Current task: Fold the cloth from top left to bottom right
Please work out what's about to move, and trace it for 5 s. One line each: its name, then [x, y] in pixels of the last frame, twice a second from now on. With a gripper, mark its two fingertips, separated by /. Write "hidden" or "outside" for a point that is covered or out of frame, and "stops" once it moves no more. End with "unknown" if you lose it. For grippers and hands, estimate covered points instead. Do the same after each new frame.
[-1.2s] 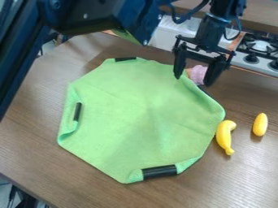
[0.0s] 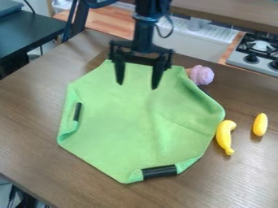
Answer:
green cloth: [137, 116] [137, 116] [137, 116] [137, 116] [137, 116] [137, 116] [137, 116] [137, 116] [137, 115] [134, 112] [133, 111]
black robot gripper: [120, 84]/[154, 89] [107, 61]/[131, 71] [93, 38]/[109, 53] [110, 46]/[122, 60] [120, 52]/[131, 65] [119, 50]/[130, 63] [119, 51]/[129, 63] [123, 60]/[130, 67] [126, 61]/[130, 65] [121, 54]/[124, 56] [119, 49]/[123, 51]

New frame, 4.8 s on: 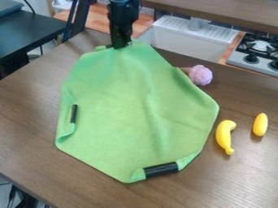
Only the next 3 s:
green cloth: [132, 109] [134, 113] [135, 119] [136, 125] [138, 130] [143, 134] [146, 137]
black robot gripper: [116, 46]/[119, 48] [125, 56]/[128, 59] [137, 79]/[140, 82] [149, 102]/[152, 106] [162, 125]/[164, 129] [171, 148]/[173, 153] [176, 162]/[178, 167]

